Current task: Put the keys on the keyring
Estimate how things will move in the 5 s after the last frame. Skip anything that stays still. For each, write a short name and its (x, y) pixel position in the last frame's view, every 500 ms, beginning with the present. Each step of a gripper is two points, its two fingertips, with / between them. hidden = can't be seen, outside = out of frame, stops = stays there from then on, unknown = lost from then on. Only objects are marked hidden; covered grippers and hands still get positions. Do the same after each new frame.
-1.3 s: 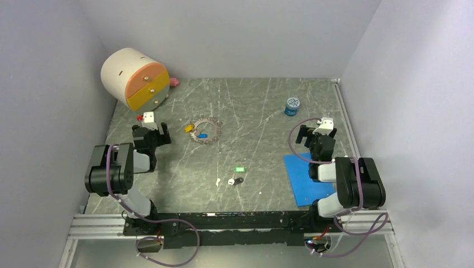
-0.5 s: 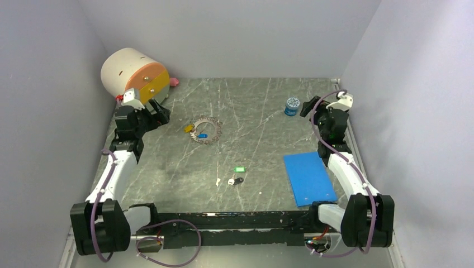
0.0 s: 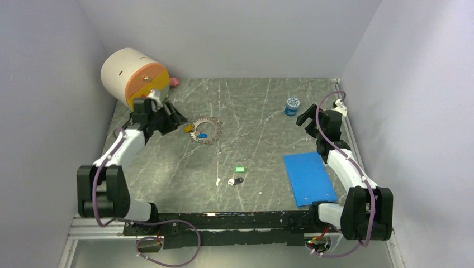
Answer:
large metal keyring with tags: (205, 131) (209, 133) (212, 136) (217, 139) (222, 144) stops
robot's left gripper: (178, 127)/(188, 121) (203, 130)/(217, 130) (212, 131)/(226, 131) (226, 145)/(239, 145) (211, 126)/(223, 122) (199, 148)/(206, 140) (210, 154)/(217, 148) (211, 155)/(221, 151) (204, 142)/(214, 139) stops
robot's right gripper: (300, 117)/(315, 128) (289, 120)/(304, 130) (281, 126)/(294, 136) (276, 129)/(288, 137) (251, 135)/(264, 139) (236, 130)/(248, 133) (228, 131)/(239, 133) (227, 133)/(240, 135) (235, 140)/(252, 137) (223, 157)/(235, 153) (223, 158)/(230, 156)

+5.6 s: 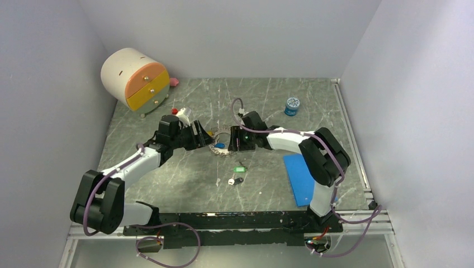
large metal keyring with tags: (224, 141) (224, 140) (224, 140) (224, 140) (225, 141) (225, 141) (225, 141) (224, 141) (224, 141) (224, 140) (234, 145)
robot's left gripper: (204, 143)/(214, 141) (211, 142)/(220, 140) (225, 144)/(233, 142) (229, 147)/(236, 146) (229, 148)/(235, 147) (231, 146)/(237, 146) (234, 149)/(239, 149) (232, 149)/(239, 149) (236, 149)/(239, 149) (236, 148)/(236, 148) (230, 134)/(230, 134)
robot's right gripper: (229, 149)/(239, 148) (236, 146)/(243, 147) (240, 146)/(245, 147) (242, 144)/(246, 145) (243, 146)/(247, 146) (244, 146)/(248, 147) (245, 146)/(249, 147) (245, 146)/(249, 147) (245, 146)/(249, 147) (245, 144)/(251, 145) (245, 129)/(256, 124)

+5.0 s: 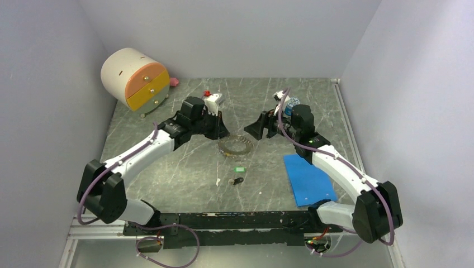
large metal keyring with tags: (235, 146) (232, 151) (235, 153) (236, 153) (235, 156) (234, 158) (235, 155) (232, 158) (231, 163) (231, 162) (228, 154)
robot's left gripper: (229, 134)/(229, 134) (225, 138)/(225, 138) (229, 140)/(229, 140) (231, 140)/(231, 140) (231, 140)/(231, 140) (225, 136)/(228, 146) (225, 135)/(227, 145) (226, 133)/(229, 142) (227, 137)/(229, 145) (224, 141)/(226, 149) (223, 143)/(225, 151)
robot's right gripper: (245, 128)/(256, 122) (241, 133)/(247, 119) (236, 139)/(236, 131) (233, 140)/(233, 134) (232, 140)/(232, 139) (234, 140)/(234, 139) (238, 143)/(238, 143) (234, 144)/(234, 144) (232, 145)/(232, 144) (231, 140)/(231, 140) (230, 138)/(230, 138)

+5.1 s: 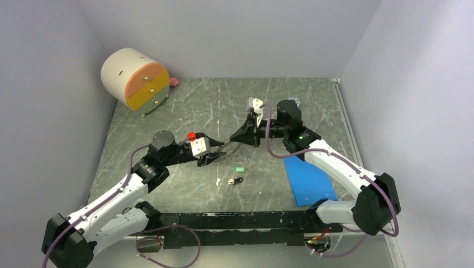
large metal keyring with tags: (227, 152) (227, 152) (227, 153) (227, 154) (225, 155) (226, 155) (229, 154) (230, 155) (228, 156) (227, 162) (227, 163)
robot's left gripper: (224, 144)/(226, 152) (226, 143)/(228, 151) (223, 133)/(227, 143) (226, 139)/(227, 142) (224, 139)/(225, 142) (225, 144)/(225, 144) (221, 138)/(224, 148) (216, 133)/(220, 141) (222, 139)/(224, 146) (225, 140)/(227, 148) (229, 143)/(230, 146)

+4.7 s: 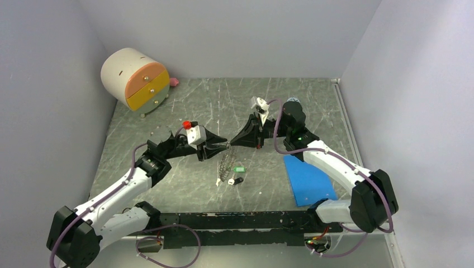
large metal keyring with tags: (227, 164) (227, 163) (226, 164) (226, 159) (228, 153) (225, 151) (217, 144) (212, 143) stops
robot's left gripper: (227, 140)/(229, 146) (230, 142)/(230, 146) (229, 141)/(230, 146) (229, 144)/(229, 144) (226, 141)/(226, 141) (222, 137)/(222, 137) (217, 133)/(217, 133) (207, 130)/(207, 130) stops
robot's right gripper: (230, 142)/(230, 142) (231, 142)/(231, 142) (231, 143)/(231, 143) (231, 143)/(231, 143) (233, 145)/(234, 130) (236, 141)/(242, 127) (254, 136)/(267, 130) (249, 162)/(255, 160) (246, 168)/(249, 167) (246, 167)/(247, 167) (245, 168)/(245, 168)

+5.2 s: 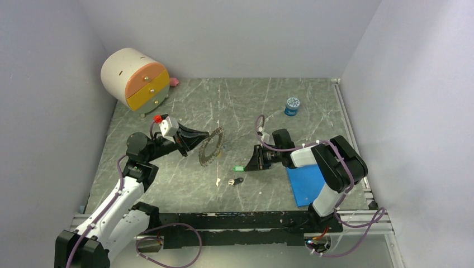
large metal keyring with tags: (212, 147) (212, 147) (210, 148) (210, 147) (211, 149) (210, 151) (211, 148) (212, 151) (213, 154) (215, 156) (216, 157)
key with green tag: (239, 169) (238, 167) (246, 161) (256, 139) (254, 140) (251, 144) (245, 144) (234, 144) (225, 145) (221, 147) (219, 149)
robot's left gripper: (208, 134)/(208, 134) (208, 134)/(208, 134) (208, 136)/(208, 136) (207, 136)/(207, 136) (208, 138)/(208, 138) (208, 139)/(208, 139) (209, 139)/(209, 139) (211, 138)/(211, 138) (210, 143)/(210, 143) (214, 144)/(214, 144) (215, 144)/(215, 144)
robot's right gripper: (244, 169)/(246, 169) (245, 169)/(245, 169) (248, 157)/(248, 157) (257, 135)/(257, 135) (257, 135)/(257, 135) (253, 142)/(253, 141) (248, 137)/(248, 137) (238, 138)/(239, 138) (225, 142)/(225, 142) (220, 145)/(220, 145) (220, 145)/(220, 144)

